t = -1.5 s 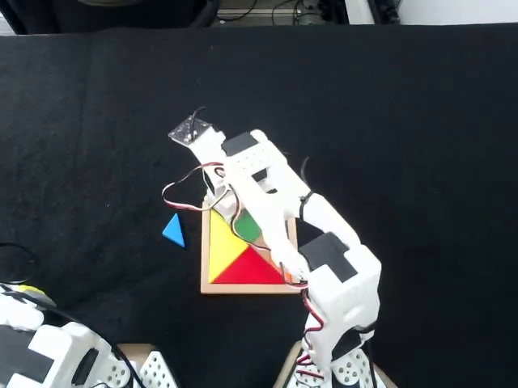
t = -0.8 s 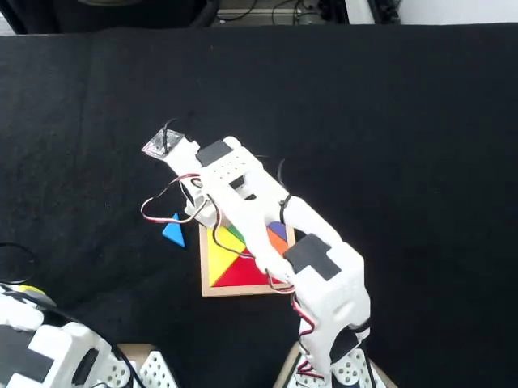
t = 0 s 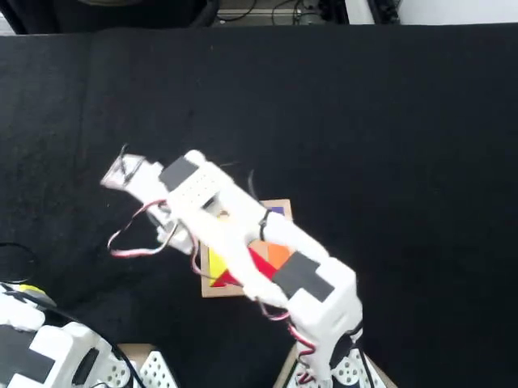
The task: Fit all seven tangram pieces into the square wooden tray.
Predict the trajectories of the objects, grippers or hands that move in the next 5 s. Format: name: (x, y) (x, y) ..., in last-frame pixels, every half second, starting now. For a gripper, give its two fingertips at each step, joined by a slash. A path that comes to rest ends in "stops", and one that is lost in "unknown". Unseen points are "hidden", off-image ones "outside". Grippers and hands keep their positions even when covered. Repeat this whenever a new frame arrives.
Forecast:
left gripper: (15, 304)/(37, 291) (15, 304)/(37, 291) (15, 303)/(37, 290) (15, 303)/(37, 290) (15, 303)/(37, 290) (15, 303)/(37, 290) (15, 303)/(37, 290) (15, 303)/(37, 290) (15, 303)/(37, 290) (27, 285)/(51, 275) (84, 204)/(113, 209)
right gripper: (180, 230)/(187, 221) (175, 229)/(181, 220) (170, 229)/(176, 219) (163, 229)/(170, 218) (156, 228)/(163, 218) (148, 228)/(156, 217) (149, 226)/(157, 215) (149, 224)/(157, 213) (175, 195)/(182, 185) (215, 174)/(221, 164) (298, 185)/(306, 179)

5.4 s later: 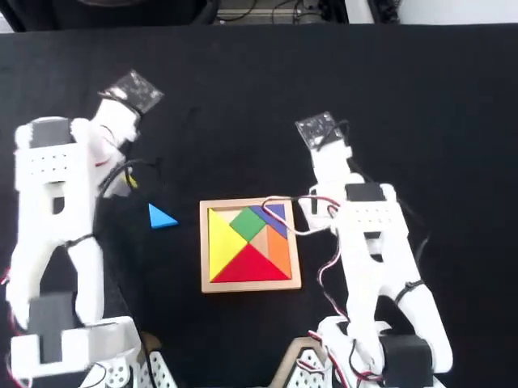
small blue triangle piece: (160, 217) (160, 218) (160, 218) (160, 218) (163, 209) (163, 202) (163, 207) stops
square wooden tangram tray: (249, 244) (249, 244) (249, 244) (249, 244) (249, 238) (248, 232) stops
left gripper: (110, 171)/(134, 186) (146, 205)/(156, 234) (152, 206)/(160, 236) (157, 207)/(164, 239) (159, 199)/(166, 228) (158, 195)/(166, 223) (150, 207)/(155, 242) (149, 205)/(158, 234) (152, 198)/(171, 220) (153, 198)/(176, 217) (154, 200)/(178, 216)
right gripper: (329, 208)/(338, 205) (338, 205)/(347, 204) stops

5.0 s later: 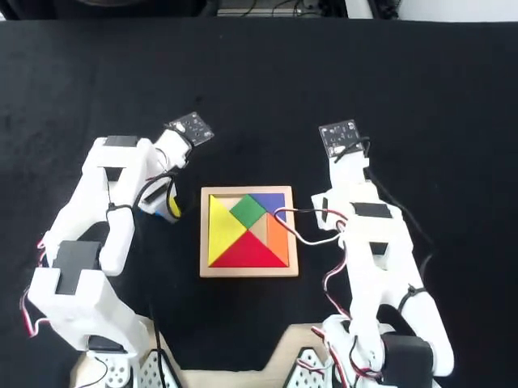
small blue triangle piece: (159, 207) hidden hidden hidden hidden hidden hidden hidden hidden hidden (238, 201)
left gripper: (154, 200)/(178, 216) (155, 201)/(176, 216) (156, 202)/(174, 216) (160, 201)/(176, 213) (160, 201)/(176, 213) (168, 198)/(183, 210) (190, 197)/(200, 210) (223, 196)/(224, 211) (233, 194)/(231, 210) stops
right gripper: (338, 207)/(347, 205) (338, 207)/(347, 205) (338, 207)/(347, 205) (338, 207)/(347, 205) (338, 207)/(347, 205) (338, 207)/(347, 205) (346, 208)/(355, 206) (358, 209)/(367, 208) stops

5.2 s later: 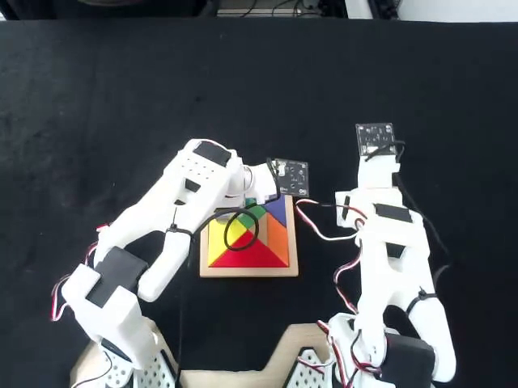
small blue triangle piece: (238, 201) (232, 194) (232, 194) (232, 195) (225, 209) (223, 213) (223, 213) (223, 213) (223, 224) stops
square wooden tangram tray: (248, 231) (247, 228) (247, 228) (247, 228) (248, 240) (248, 243) (248, 243) (248, 243) (247, 255) stops
left gripper: (234, 194)/(232, 214) (227, 185)/(227, 206) (233, 185)/(231, 210) (231, 175)/(239, 190) (230, 181)/(238, 194) (154, 143)/(171, 153) (89, 217)/(108, 217) (69, 253)/(86, 259) (50, 276)/(68, 284) (50, 267)/(68, 275) (54, 258)/(73, 265)
right gripper: (358, 209)/(367, 208) (358, 209)/(367, 208) (358, 209)/(367, 208) (358, 209)/(367, 208) (358, 209)/(367, 208) (357, 209)/(366, 208) (379, 202)/(388, 202) (407, 212)/(415, 209) (420, 230)/(427, 226) (408, 215)/(416, 211) (383, 211)/(391, 207)

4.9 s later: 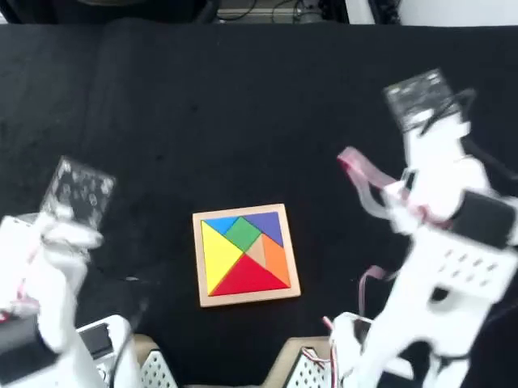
small blue triangle piece: (221, 224) (221, 224) (221, 224) (221, 223) (222, 219) (223, 206) (223, 198) stops
square wooden tangram tray: (245, 255) (245, 255) (245, 255) (245, 254) (245, 250) (244, 239) (243, 231) stops
left gripper: (50, 260)/(69, 268) (67, 249)/(89, 251) (68, 245)/(90, 236) (34, 253)/(49, 240) (43, 251)/(58, 238) (43, 251)/(59, 238) (46, 250)/(62, 238) (54, 234)/(74, 224) (69, 198)/(94, 191) (84, 163)/(114, 157) (105, 183)/(134, 179)
right gripper: (398, 202)/(407, 198) (322, 248)/(326, 241) (257, 285)/(257, 276) (253, 297)/(252, 290) (252, 295)/(252, 287) (252, 281)/(253, 274) (253, 269)/(255, 261) (272, 244)/(275, 237) (314, 198)/(318, 194) (355, 152)/(361, 151) (360, 165)/(366, 165)

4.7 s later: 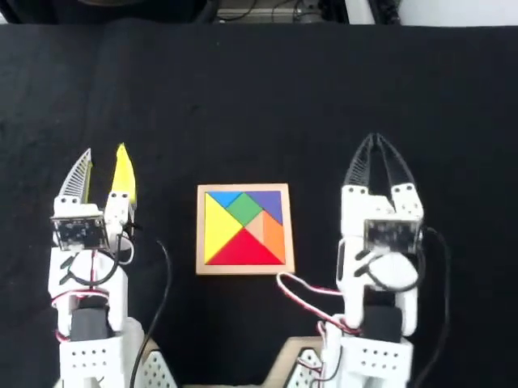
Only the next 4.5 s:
left gripper: (90, 149)/(122, 144) (115, 206)/(141, 203) (128, 245)/(147, 241) (141, 253)/(157, 251) stops
right gripper: (372, 133)/(378, 133) (352, 185)/(358, 185) (345, 247)/(352, 246) (344, 261)/(351, 260) stops

